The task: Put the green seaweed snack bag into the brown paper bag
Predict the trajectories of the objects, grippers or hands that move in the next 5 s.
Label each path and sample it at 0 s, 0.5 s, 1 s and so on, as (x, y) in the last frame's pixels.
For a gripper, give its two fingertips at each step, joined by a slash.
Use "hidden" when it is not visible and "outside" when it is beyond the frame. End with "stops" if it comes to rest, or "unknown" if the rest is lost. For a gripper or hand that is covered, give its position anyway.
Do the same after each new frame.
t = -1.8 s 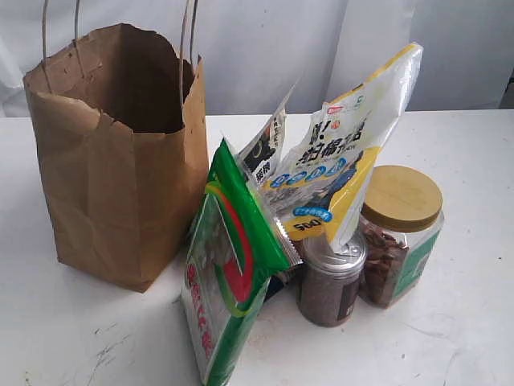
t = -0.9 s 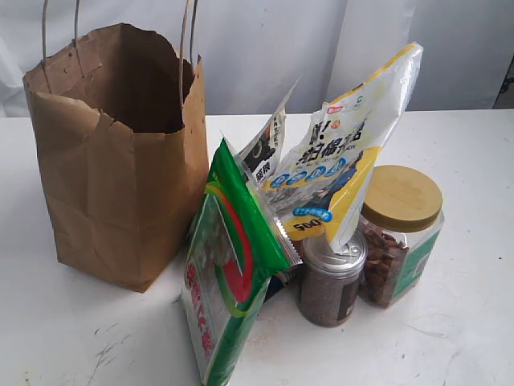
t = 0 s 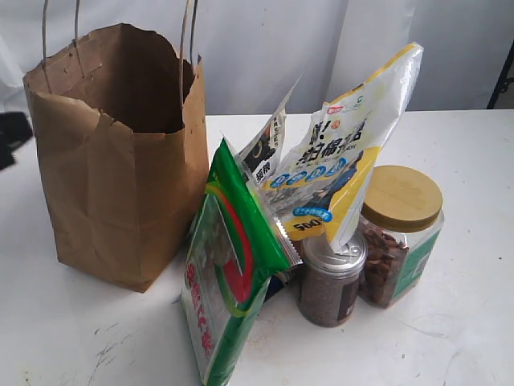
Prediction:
green seaweed snack bag: (231, 264) (231, 264) (231, 264) (231, 264) (231, 264) (237, 263) (230, 258) (225, 255) (216, 245) (204, 235) (180, 175)
black robot gripper: (2, 119)/(31, 127) (40, 130)/(104, 133) (58, 199)/(115, 216) (165, 277)/(228, 335) (205, 268)/(277, 333) (218, 256)/(297, 316) (224, 263)/(263, 285) (218, 269)/(244, 276) (196, 264)/(222, 268) (174, 247)/(204, 252) (138, 158)/(167, 163)

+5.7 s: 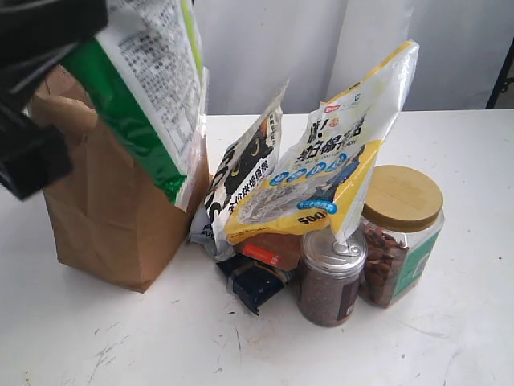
green seaweed snack bag: (143, 74) (87, 27) (67, 6) (80, 12) (124, 28) (125, 68) (137, 177) (136, 178) (136, 179) (140, 181) (141, 182)
brown paper bag: (120, 159) (120, 159) (120, 159) (120, 159) (120, 159) (120, 159) (107, 170) (106, 169) (106, 169) (110, 168) (111, 168)
black robot gripper: (80, 8)/(107, 13) outside outside outside (108, 16)/(137, 40) (108, 6)/(138, 26) (84, 4)/(117, 28) outside outside outside outside

